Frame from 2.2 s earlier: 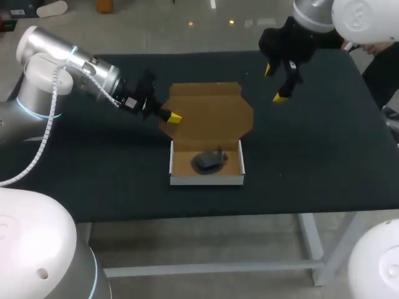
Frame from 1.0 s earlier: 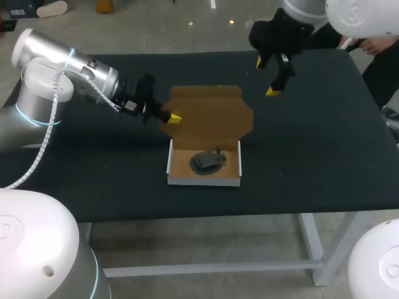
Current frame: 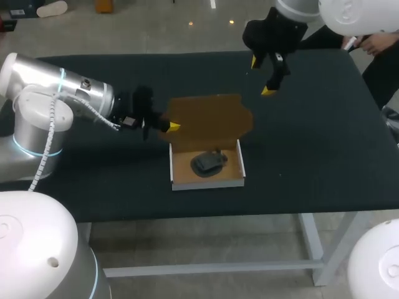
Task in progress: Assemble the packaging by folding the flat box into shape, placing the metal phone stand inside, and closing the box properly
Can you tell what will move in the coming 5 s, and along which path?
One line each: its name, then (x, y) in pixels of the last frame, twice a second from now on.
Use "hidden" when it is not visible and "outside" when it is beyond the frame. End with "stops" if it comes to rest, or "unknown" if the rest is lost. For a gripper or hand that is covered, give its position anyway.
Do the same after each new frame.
robot's right gripper: (261, 76) (261, 76) (253, 71) (233, 64) (215, 68) (209, 78) (207, 84) (207, 89) (207, 94) (209, 99) (208, 99)

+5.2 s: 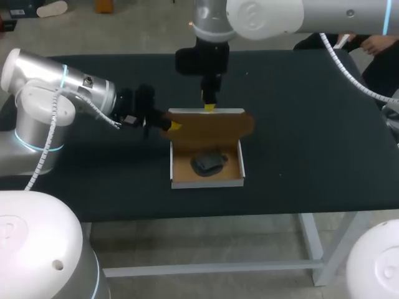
robot's right gripper: (208, 101) (207, 102) (206, 104) (204, 106) (204, 105) (204, 106) (202, 104) (207, 99) (223, 82) (226, 85) (241, 86)

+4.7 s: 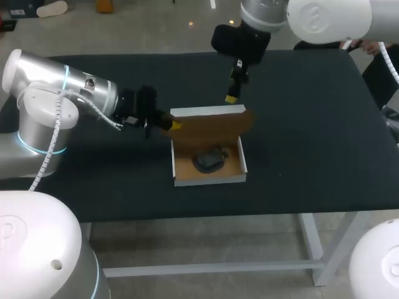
white cardboard box: (209, 145) (209, 149) (209, 152) (209, 155) (209, 157) (209, 159) stops
robot's left gripper: (177, 123) (177, 131) (177, 133) (176, 136) (177, 138) (177, 139) (175, 147) (175, 149) stops
robot's right gripper: (234, 86) (242, 87) (242, 86) (253, 93) (256, 97) (253, 105) (251, 118) (249, 131) (247, 135) (245, 140) (245, 142)

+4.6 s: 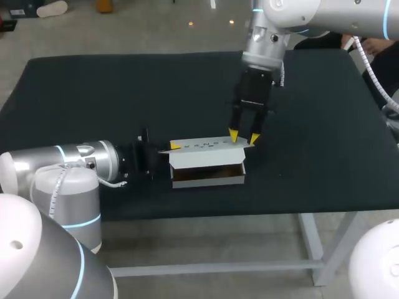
robot's left gripper: (175, 150) (174, 150) (169, 150) (147, 153) (137, 144) (142, 126) (139, 120) (142, 113) (154, 117) (156, 117) (164, 129)
robot's right gripper: (245, 140) (245, 143) (246, 143) (245, 144) (244, 146) (244, 148) (245, 149) (245, 150) (245, 152) stops

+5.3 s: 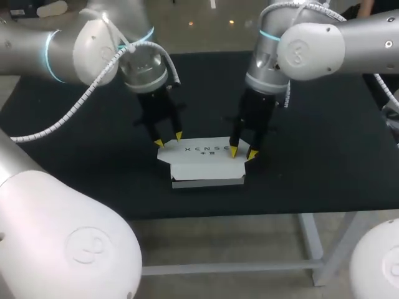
robot's left gripper: (168, 138) (171, 146) (171, 152) (173, 153) (173, 155) (171, 157) stops

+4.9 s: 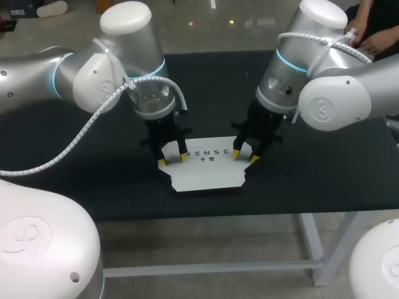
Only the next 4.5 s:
robot's right gripper: (246, 156) (247, 156) (247, 158) (248, 158) (247, 158) (246, 157) (245, 158) (244, 160) (241, 161) (239, 161)

